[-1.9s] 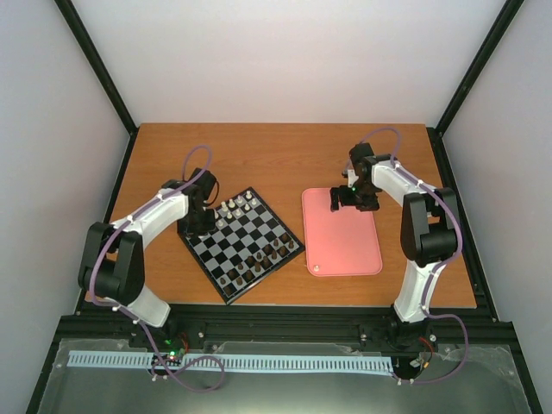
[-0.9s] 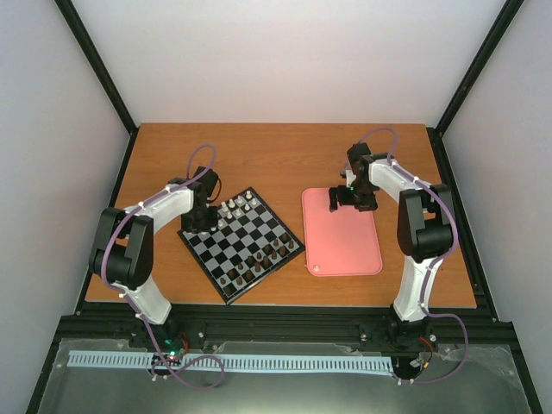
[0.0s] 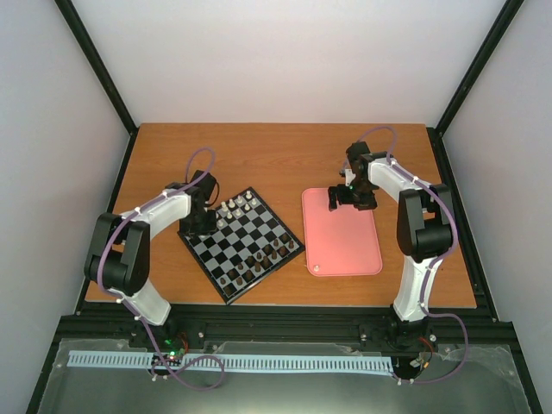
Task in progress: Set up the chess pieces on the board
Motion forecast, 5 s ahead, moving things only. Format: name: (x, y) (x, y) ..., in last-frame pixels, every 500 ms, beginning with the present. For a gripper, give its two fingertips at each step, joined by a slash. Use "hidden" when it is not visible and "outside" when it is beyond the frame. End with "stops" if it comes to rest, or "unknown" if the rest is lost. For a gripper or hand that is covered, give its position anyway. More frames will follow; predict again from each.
robot's left gripper: (200, 233)/(204, 233) (199, 235)/(206, 235) (194, 231)/(205, 230) (197, 241)/(207, 240) (199, 242)/(209, 241) (201, 240)/(210, 238) (201, 238)/(211, 237) (208, 226)/(229, 226) (305, 230)/(320, 242) (316, 260)/(323, 270) (317, 261)/(324, 268)

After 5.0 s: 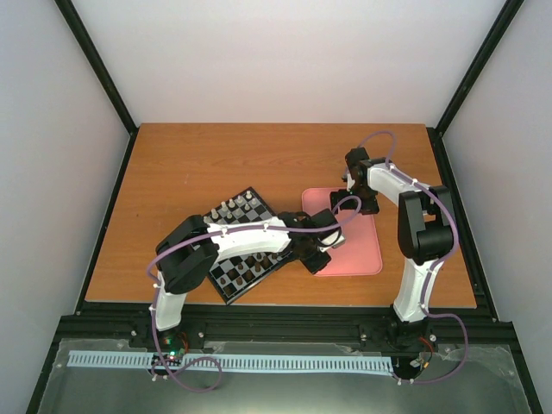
robot's left gripper: (317, 261)/(324, 269) (316, 265)/(321, 272) (317, 267)/(319, 269) (311, 253)/(312, 254) (219, 212)/(221, 212) (191, 243)/(193, 242) (191, 239)/(192, 238) (191, 237)/(193, 237) (192, 236)/(194, 235) (192, 237)/(196, 236) (190, 240)/(198, 238)
robot's right gripper: (333, 213)/(362, 214) (333, 214)/(362, 214) (334, 213)/(362, 214) (333, 209)/(361, 210) (328, 206)/(356, 208) stops

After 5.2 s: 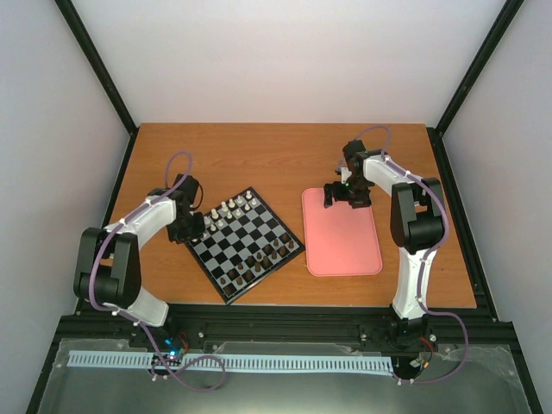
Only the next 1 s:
robot's left gripper: (188, 239)/(198, 237) (166, 215)/(199, 205) (165, 178)/(199, 167)
robot's right gripper: (324, 206)/(352, 208) (323, 207)/(350, 208) (313, 184)/(342, 183)

